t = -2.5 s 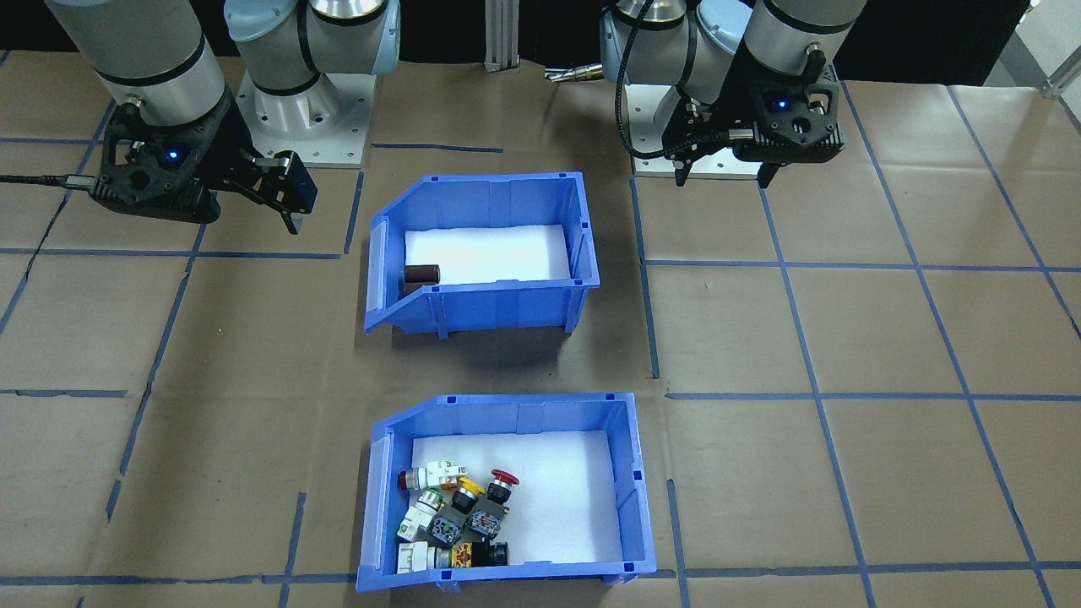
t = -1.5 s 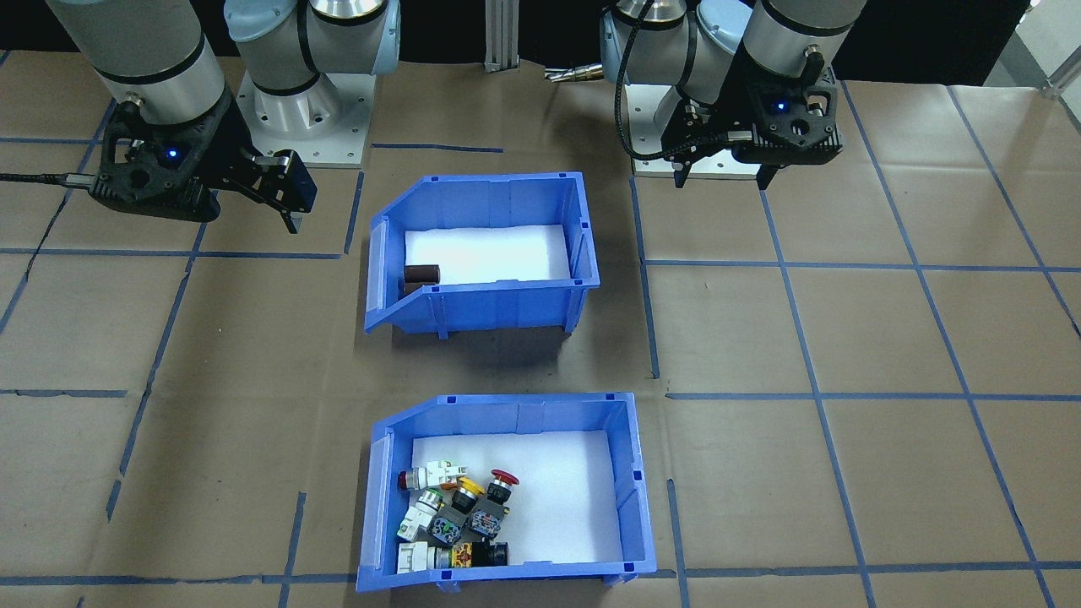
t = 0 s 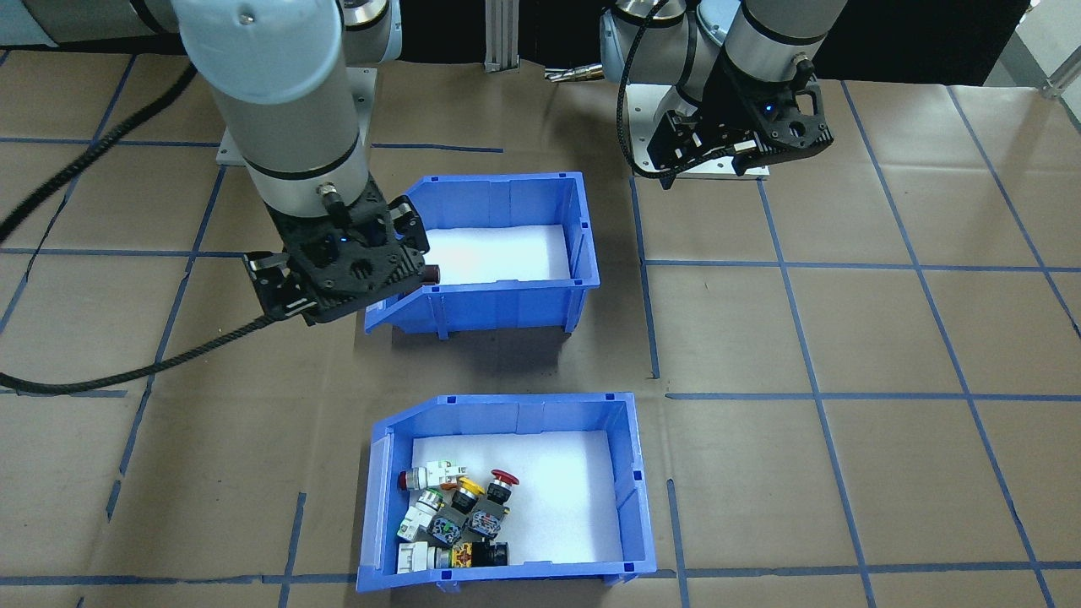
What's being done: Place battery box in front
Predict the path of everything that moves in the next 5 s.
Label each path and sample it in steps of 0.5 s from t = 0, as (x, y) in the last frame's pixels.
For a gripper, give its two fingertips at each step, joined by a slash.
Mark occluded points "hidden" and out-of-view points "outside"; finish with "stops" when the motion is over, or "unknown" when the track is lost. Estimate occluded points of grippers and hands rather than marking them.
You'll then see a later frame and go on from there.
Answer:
blue bin with dark batteries: (485, 255) (485, 255) (485, 255) (485, 255) (485, 255) (485, 255) (485, 255) (485, 255) (487, 257) (510, 278) (533, 299)
blue bin with push buttons: (507, 490) (507, 490) (507, 490) (507, 490) (507, 490) (507, 490) (507, 490) (444, 502) (379, 509) (291, 467) (204, 424)
left gripper: (294, 324)/(405, 304) (351, 355)/(439, 320) (472, 383)/(510, 341) (533, 414)/(543, 371) (537, 449)/(541, 407) (536, 450)/(539, 422) (535, 448)/(537, 434) (468, 456)/(471, 442) (398, 458)/(401, 445) (296, 408)/(300, 396) (193, 358)/(198, 347)
right gripper: (665, 187)/(741, 174) (641, 173)/(704, 151) (632, 150)/(677, 131) (604, 149)/(632, 129) (558, 167)/(571, 142) (544, 175)/(553, 151) (534, 181)/(539, 159) (521, 199)/(525, 184) (512, 218)/(514, 209) (532, 232)/(534, 224) (553, 247)/(555, 239)

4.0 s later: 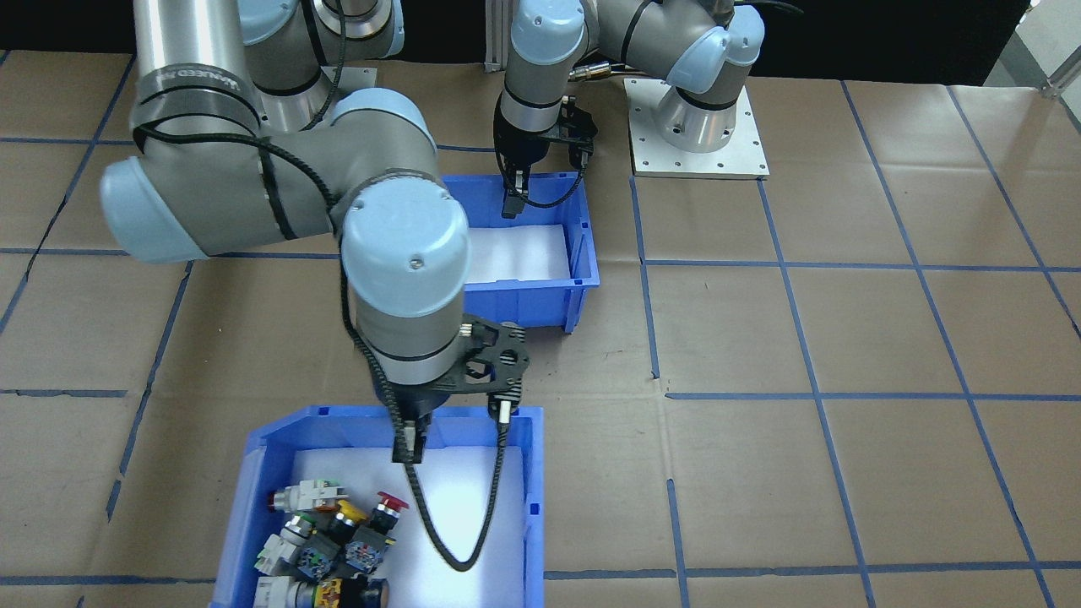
blue bin with dark batteries: (485, 255) (508, 276) (531, 297) (552, 338) (569, 431) (539, 459) (505, 480) (476, 498) stops
blue bin with push buttons: (387, 513) (299, 471) (212, 428) (154, 384) (172, 335) (188, 317) (204, 301) (225, 287) (277, 274) (328, 262) (389, 263)
left gripper: (407, 463)/(410, 449) (305, 413)/(309, 400) (203, 362)/(207, 351) (141, 314)/(146, 304) (187, 269)/(190, 261) (202, 253)/(205, 244) (215, 239)/(218, 231) (235, 226)/(238, 218) (289, 215)/(291, 207) (343, 204)/(345, 196) (403, 205)/(403, 197)
right gripper: (510, 216)/(512, 208) (531, 231)/(532, 223) (551, 246)/(553, 237) (571, 280)/(573, 271) (589, 365)/(593, 354) (561, 394)/(564, 382) (527, 417)/(531, 404) (511, 432)/(517, 416) (570, 410)/(593, 381) (628, 388)/(669, 346) (699, 319)/(778, 299)

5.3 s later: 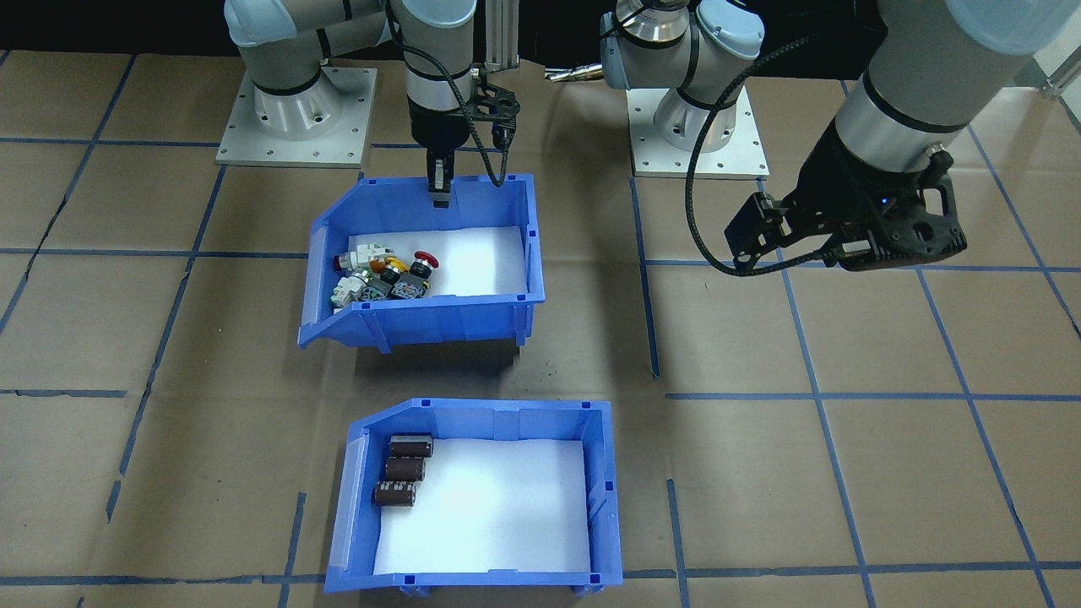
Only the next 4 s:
blue bin with push buttons: (427, 263) (436, 268) (445, 272) stops
left gripper: (441, 206)/(441, 198) (449, 212)/(449, 204) (457, 218)/(457, 210) (443, 225)/(449, 208) (410, 231)/(428, 198) (272, 255)/(343, 216) (229, 260)/(315, 235) (210, 259)/(301, 253) (193, 258)/(289, 270)
right gripper: (743, 275)/(848, 269) (735, 257)/(831, 253) (727, 238)/(815, 237) (723, 230)/(807, 230) (723, 231)/(807, 231) (722, 234)/(806, 233) (718, 234)/(803, 233) stops

